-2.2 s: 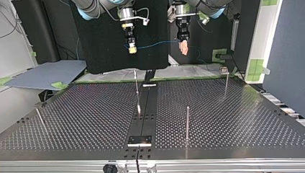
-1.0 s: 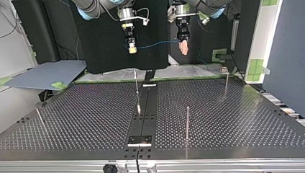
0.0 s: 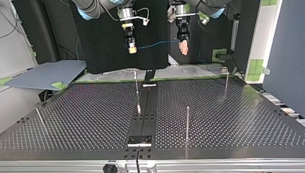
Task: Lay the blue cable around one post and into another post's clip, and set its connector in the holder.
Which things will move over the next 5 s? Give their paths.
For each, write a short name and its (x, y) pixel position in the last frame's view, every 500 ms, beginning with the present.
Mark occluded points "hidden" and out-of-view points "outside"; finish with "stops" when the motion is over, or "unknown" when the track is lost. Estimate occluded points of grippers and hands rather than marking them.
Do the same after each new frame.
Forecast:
blue cable: (164, 42) (164, 42) (165, 41) (165, 39) (166, 37) (166, 36) (168, 32) (169, 37) (168, 49) (169, 62) (171, 74)
robot's left gripper: (183, 47) (183, 47) (183, 47) (183, 44) (183, 44) (183, 44) (182, 38) (186, 38) (187, 50) (196, 62) (207, 76)
robot's right gripper: (133, 50) (133, 50) (133, 50) (135, 45) (136, 44) (137, 42) (140, 40) (139, 47) (135, 61) (127, 74) (116, 85)

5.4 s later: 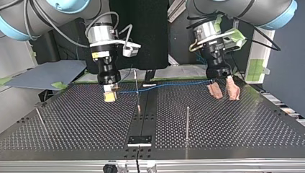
blue cable: (172, 85) (172, 98) (169, 111) (164, 119) (163, 120) (166, 124) (167, 127) (167, 122) (166, 116) (164, 112) (162, 111)
robot's left gripper: (222, 88) (226, 106) (223, 118) (211, 122) (203, 129) (209, 140) (217, 155) (213, 145) (210, 133) (200, 113) (200, 111)
robot's right gripper: (112, 94) (117, 101) (108, 115) (100, 131) (105, 126) (103, 117) (106, 107) (107, 106) (109, 101) (111, 92) (102, 87)

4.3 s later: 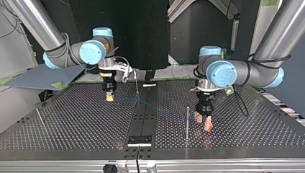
blue cable: (164, 113) (163, 111) (162, 110) (161, 110) (161, 110) (160, 111) (161, 112) (161, 112) (162, 109) (163, 105) (164, 101)
robot's left gripper: (204, 120) (200, 111) (200, 111) (203, 113) (204, 113) (202, 113) (201, 112) (201, 112) (199, 112) stops
robot's right gripper: (111, 96) (107, 88) (98, 83) (100, 72) (97, 68) (96, 74) (98, 79) (102, 78) (106, 70) (108, 61) (112, 45)

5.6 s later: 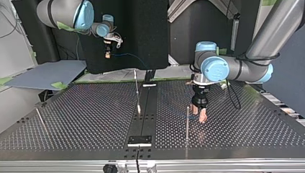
robot's left gripper: (198, 111) (198, 111) (199, 110) (197, 110) (196, 108) (196, 106) (203, 100) (217, 95) (224, 101) (218, 108) (227, 116)
robot's right gripper: (109, 55) (107, 60) (104, 62) (103, 64) stops

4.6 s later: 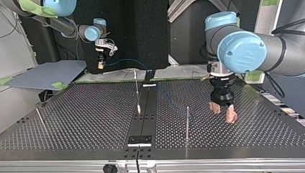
robot's left gripper: (222, 109) (225, 117) (214, 123) (216, 119) (217, 113) (216, 113) (227, 112) (228, 112) (221, 115) (208, 118) (206, 117)

